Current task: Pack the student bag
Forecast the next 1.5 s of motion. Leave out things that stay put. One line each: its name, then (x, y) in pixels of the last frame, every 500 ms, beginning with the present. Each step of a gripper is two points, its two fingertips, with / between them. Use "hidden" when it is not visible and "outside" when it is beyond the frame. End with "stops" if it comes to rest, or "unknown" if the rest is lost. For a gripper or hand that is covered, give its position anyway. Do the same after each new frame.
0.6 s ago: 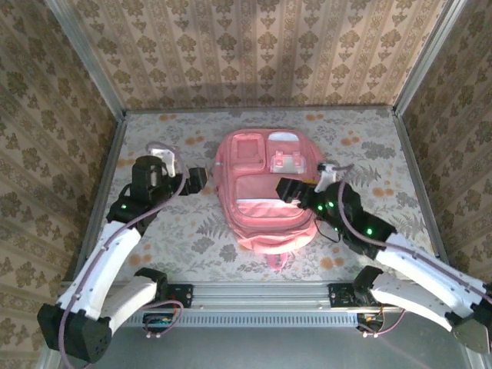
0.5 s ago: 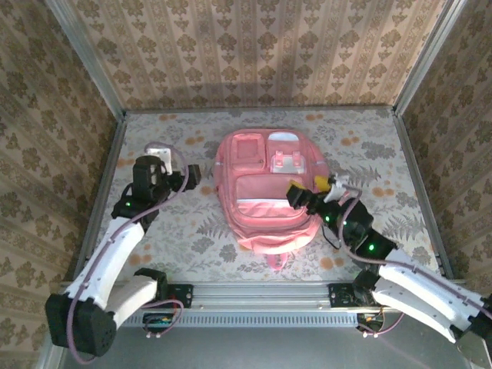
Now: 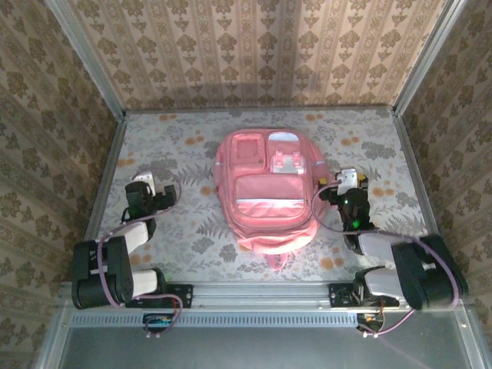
robot's left gripper: (141, 193)/(168, 188) (150, 173)/(176, 173) stops
robot's right gripper: (325, 178)/(354, 175) (331, 165)/(358, 166) (328, 169)/(355, 169) (326, 170)/(352, 170)

